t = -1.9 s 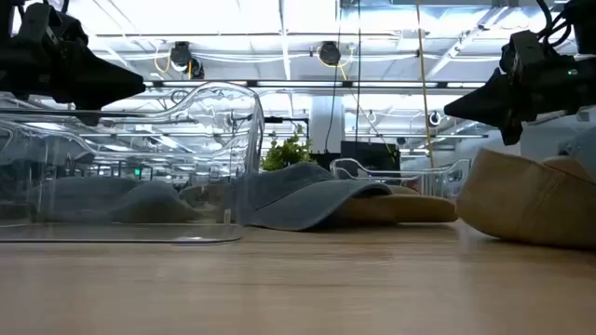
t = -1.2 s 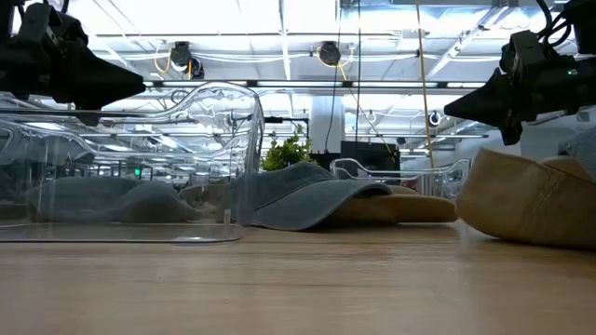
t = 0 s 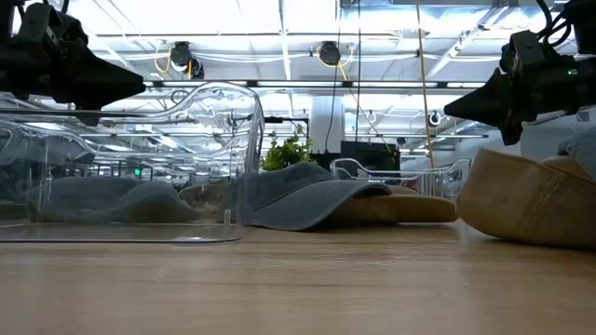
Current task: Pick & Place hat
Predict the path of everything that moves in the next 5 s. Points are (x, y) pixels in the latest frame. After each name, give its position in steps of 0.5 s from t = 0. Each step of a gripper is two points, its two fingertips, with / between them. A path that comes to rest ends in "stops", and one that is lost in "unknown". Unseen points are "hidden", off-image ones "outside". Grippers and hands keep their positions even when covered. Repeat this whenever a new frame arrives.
left gripper: (144, 87)/(143, 79) (144, 87)/(143, 79) (146, 88)/(144, 80) (145, 84)/(142, 73) (143, 72)/(135, 54) (137, 45)/(133, 17) outside outside (197, 7)/(197, 0) (204, 29)/(204, 15) (212, 54)/(213, 39)

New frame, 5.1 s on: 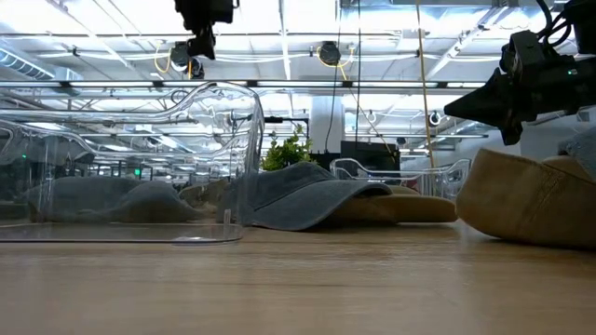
tan baseball cap: (212, 199) (212, 199) (212, 199) (212, 199) (212, 199) (210, 195) (203, 185) (196, 175) (202, 135) (216, 74) (230, 13)
grey baseball cap: (112, 200) (112, 200) (112, 200) (112, 200) (112, 200) (114, 200) (121, 200) (128, 199) (132, 199) (134, 199) (137, 199)
left gripper: (213, 59)/(214, 44) (213, 79)/(217, 66) (206, 104)/(212, 100) (204, 135)/(212, 134) (201, 169)/(210, 168) (201, 182)/(208, 181) (200, 168)/(206, 167) (199, 154)/(205, 153) outside outside outside

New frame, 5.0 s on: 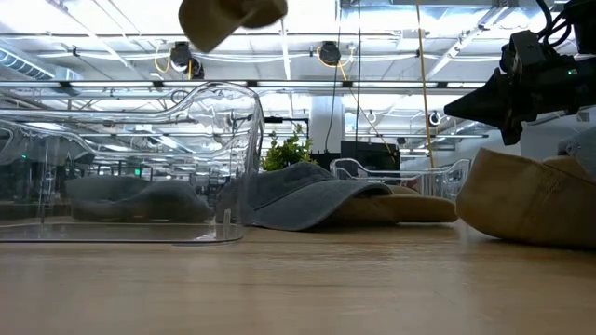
right gripper: (445, 112)/(445, 108) (445, 112)/(445, 108) (445, 112)/(445, 108) (445, 112)/(445, 108) (445, 112)/(444, 108) (470, 24)/(469, 22) outside outside outside outside outside

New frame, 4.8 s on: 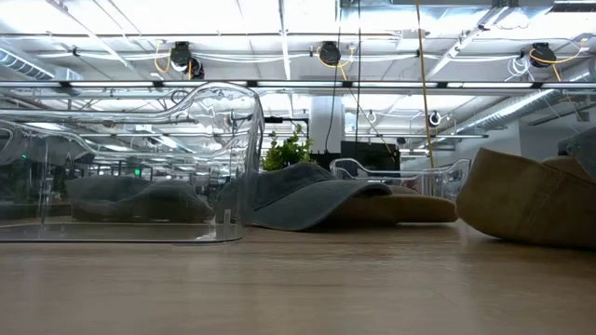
tan baseball cap: hidden hidden hidden hidden hidden hidden (381, 12) (389, 55) (418, 114) (429, 130) (437, 135)
right gripper: outside outside outside outside outside outside outside (388, 14)/(394, 14) (403, 69)/(409, 68) (412, 82)/(419, 81) (419, 85)/(426, 84)

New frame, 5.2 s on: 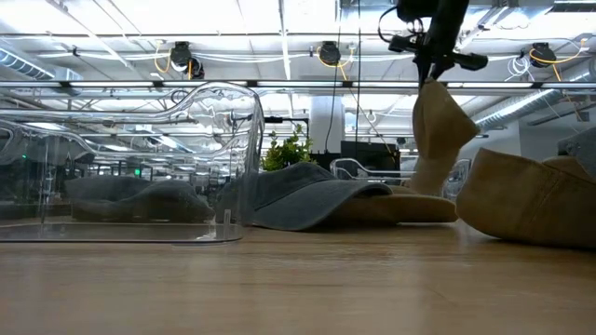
tan baseball cap: (440, 137) (436, 146) (433, 156) (432, 161) stops
right gripper: (422, 87)/(429, 85) (428, 104)/(436, 101) (435, 121)/(442, 118) (430, 103)/(440, 106) (416, 63)/(433, 75) (406, 19)/(421, 44) outside outside outside (491, 136)/(540, 119) (494, 159)/(545, 153)

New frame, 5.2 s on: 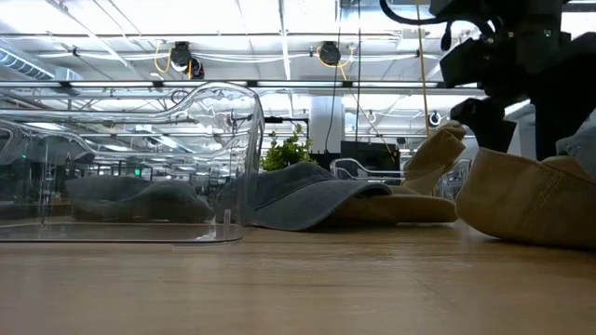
tan baseball cap: (533, 200) (533, 200) (530, 199) (528, 199) (531, 193) (517, 138) (508, 126) (486, 101) (467, 69) (438, 37) (407, 14)
grey baseball cap: (587, 172) (587, 172) (584, 171) (583, 171) (575, 176) (563, 157) (555, 190) (557, 210) stops
right gripper: (495, 171)/(548, 170) (501, 195)/(553, 196) (518, 203)/(535, 206) (521, 201)/(535, 204) (531, 171)/(542, 173) (527, 104)/(536, 105) (492, 73)/(498, 74) (467, 43)/(474, 44) (453, 25)/(461, 26) outside outside

